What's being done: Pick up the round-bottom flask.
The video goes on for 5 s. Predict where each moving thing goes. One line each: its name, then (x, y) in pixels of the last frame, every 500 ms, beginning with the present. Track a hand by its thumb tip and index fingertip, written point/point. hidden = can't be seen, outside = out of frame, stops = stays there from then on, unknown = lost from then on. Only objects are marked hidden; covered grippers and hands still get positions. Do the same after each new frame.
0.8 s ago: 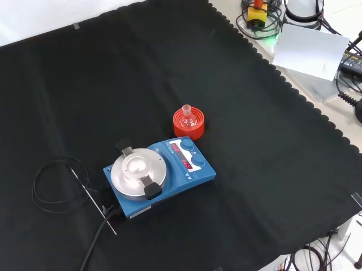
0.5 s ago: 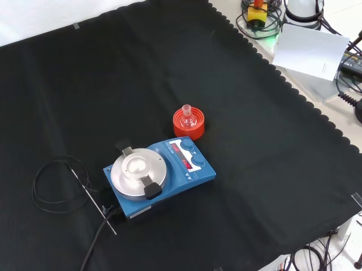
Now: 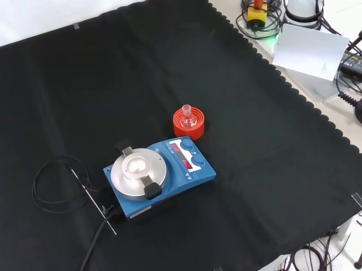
white robot hand: outside outside outside (180, 34)/(150, 32) (187, 69)/(154, 68) (193, 84)/(162, 85) (198, 97)/(169, 99) (198, 102)/(170, 105) (197, 106)/(172, 110) (196, 109)/(174, 111) (194, 111)/(176, 113)

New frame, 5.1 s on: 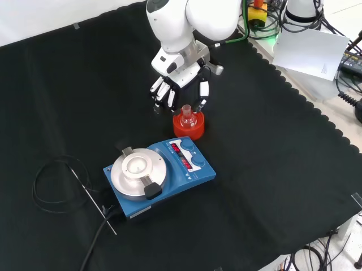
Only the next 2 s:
glass round-bottom flask: (188, 118) (188, 118) (188, 118) (184, 111) (182, 100)
white robot hand: (194, 111)/(176, 113) (193, 112)/(178, 113) (193, 112)/(180, 113) (191, 105)/(178, 106) (189, 94)/(176, 94)

